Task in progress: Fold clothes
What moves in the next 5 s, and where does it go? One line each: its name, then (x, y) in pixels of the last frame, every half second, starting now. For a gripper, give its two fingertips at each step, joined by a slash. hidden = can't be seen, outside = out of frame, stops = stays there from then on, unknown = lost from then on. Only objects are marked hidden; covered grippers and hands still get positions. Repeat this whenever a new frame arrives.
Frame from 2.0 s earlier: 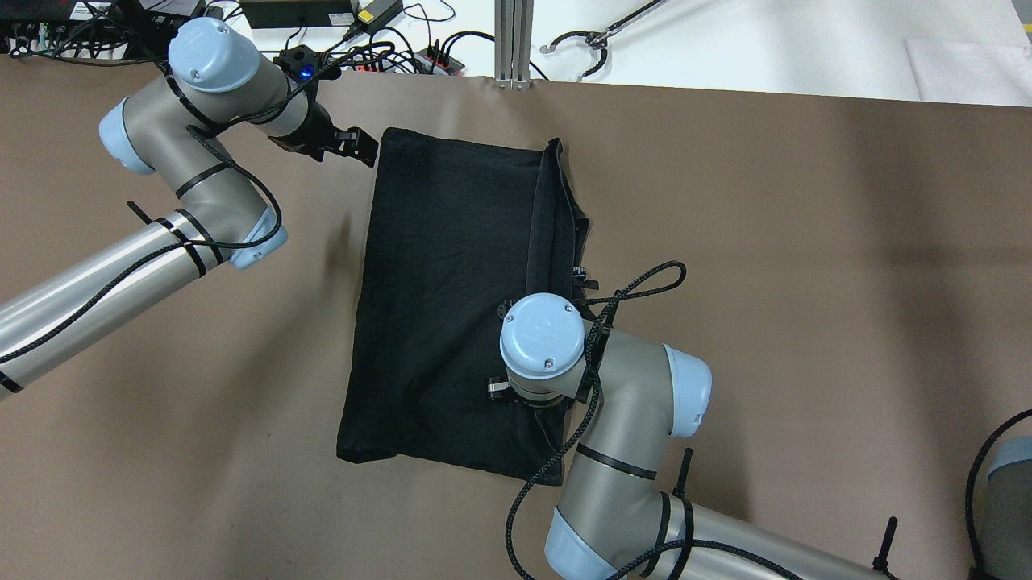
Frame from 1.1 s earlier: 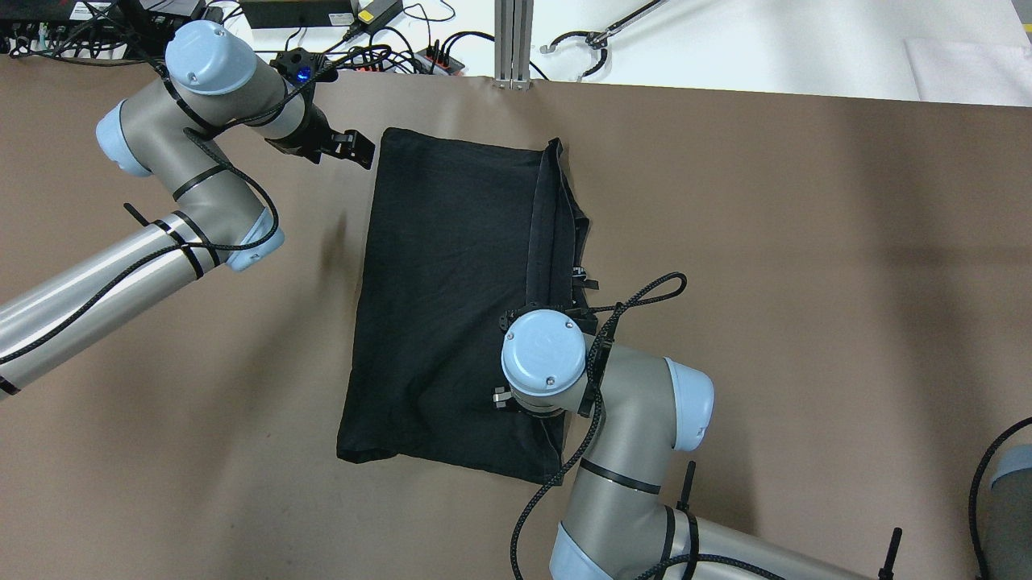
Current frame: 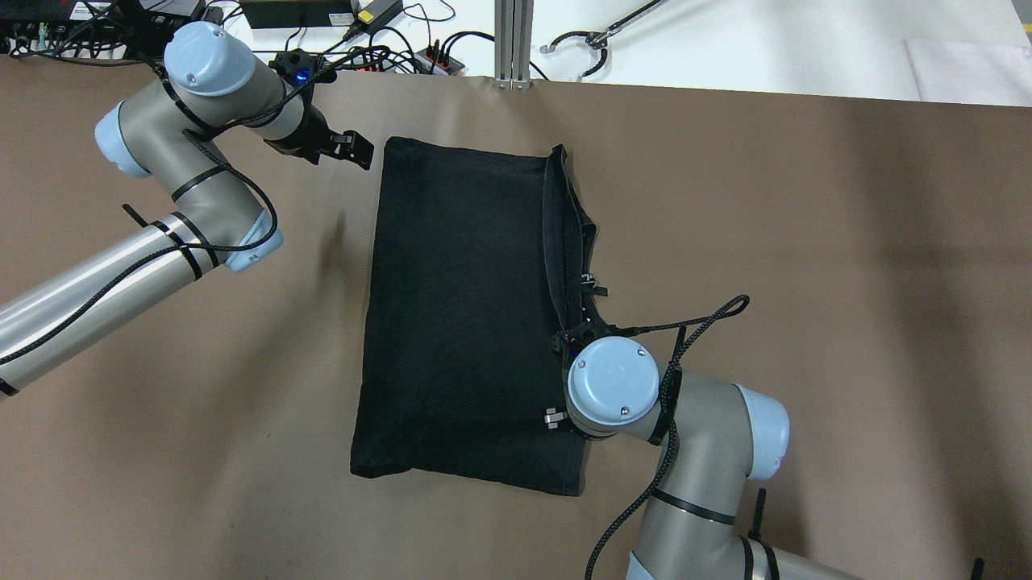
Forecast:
robot's right gripper: (584, 423)/(589, 422) (554, 410)/(603, 405) (540, 341)/(595, 338) (549, 313)/(601, 310) (567, 299)/(619, 296) (617, 276)/(668, 269) (588, 252)/(641, 248) (535, 249)/(587, 250) (536, 273)/(587, 272) (564, 265)/(614, 262) (595, 254)/(645, 250)

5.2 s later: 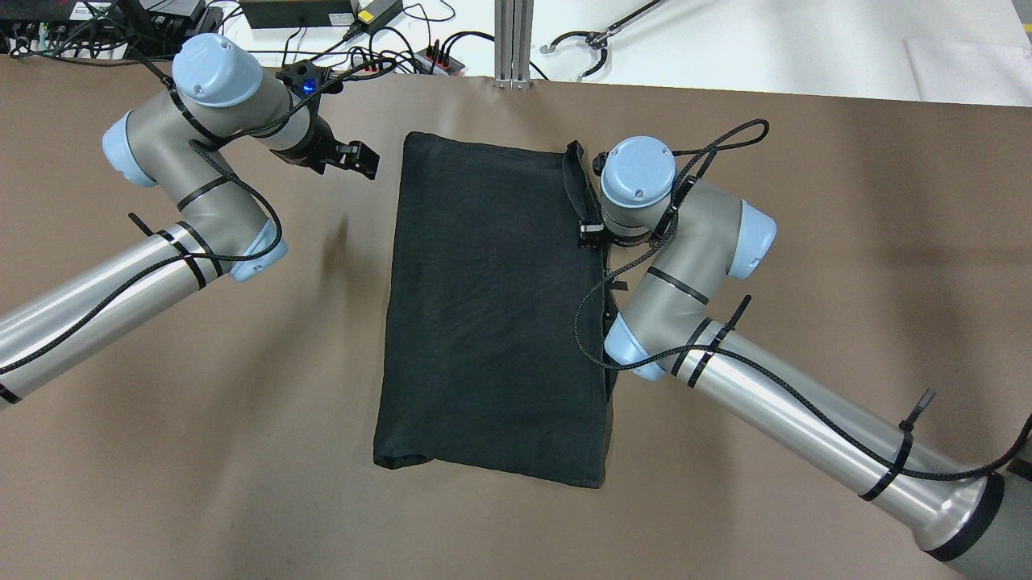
robot's left gripper: (327, 170)/(373, 175) (328, 169)/(375, 174) (329, 169)/(376, 174) (328, 170)/(375, 175) (327, 170)/(374, 176) (323, 174)/(370, 179) (323, 175)/(370, 180) (329, 199)/(377, 192) (333, 303)/(381, 284) (353, 428)/(400, 403) (365, 472)/(409, 443)
robot's right gripper: (598, 244)/(648, 241) (592, 215)/(644, 214) (561, 204)/(612, 207) (564, 207)/(613, 207) (564, 209)/(612, 208) (629, 187)/(678, 183) (637, 184)/(687, 181) (613, 227)/(665, 237) (590, 306)/(636, 340) (578, 348)/(617, 391) (582, 348)/(621, 391)

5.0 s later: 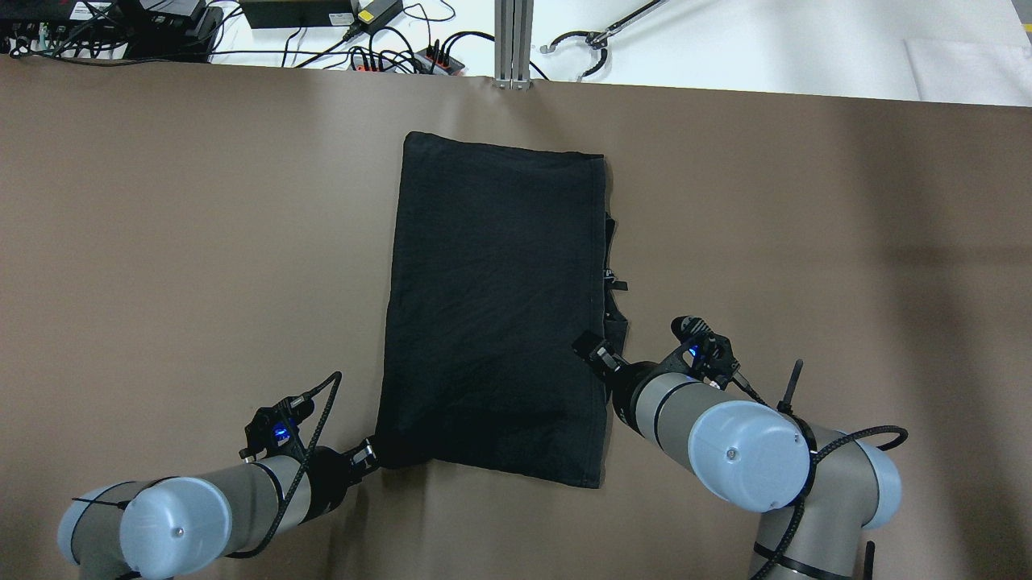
black garment: (498, 309) (498, 309) (498, 309) (498, 309) (498, 309) (499, 309) (500, 309) (501, 309) (502, 333) (504, 382) (516, 348)
robot's left gripper: (364, 472)/(408, 443) (374, 471)/(417, 441) (382, 461)/(422, 433) (402, 449)/(410, 443) (405, 446)/(407, 445) (406, 445)/(407, 444) (405, 445)/(407, 444) (409, 445)/(411, 444) (419, 442)/(421, 441) (401, 472)/(404, 471) (427, 349)/(429, 347)
robot's right gripper: (582, 348)/(621, 392) (582, 348)/(622, 391) (583, 348)/(622, 392) (585, 355)/(625, 398) (588, 385)/(628, 423) (583, 389)/(620, 424) (578, 387)/(599, 410) (586, 396)/(589, 399) (582, 406)/(584, 408) (582, 477)/(584, 479) (582, 417)/(585, 419)

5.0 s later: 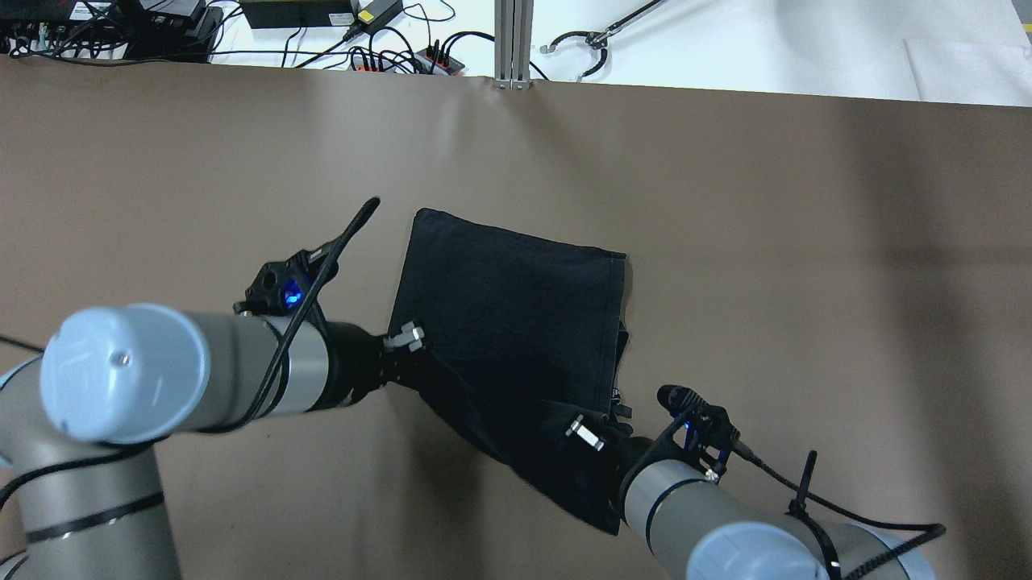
black garment: (518, 351) (505, 318) (505, 307) (505, 296) (507, 291) stops
reacher grabber tool: (600, 37) (600, 37) (600, 37) (600, 37) (612, 30) (627, 20) (641, 9) (643, 5) hidden hidden hidden
robot's left gripper: (426, 362)/(428, 360) (435, 231)/(437, 229) (450, 184)/(452, 183) (447, 171)/(470, 162) (430, 165)/(484, 145) (430, 167)/(483, 146) (424, 175)/(478, 155) (419, 179)/(472, 159) (418, 182)/(471, 163) (354, 194)/(408, 181) (128, 155)/(188, 164)
robot's right gripper: (581, 426)/(583, 429) (594, 337)/(596, 339) (585, 292)/(587, 294) (587, 258)/(598, 266) (562, 230)/(607, 264) (545, 263)/(587, 294) (557, 278)/(575, 290) (627, 245)/(627, 245) (644, 214)/(671, 223) (718, 247)/(776, 251) (936, 273)/(1009, 258)

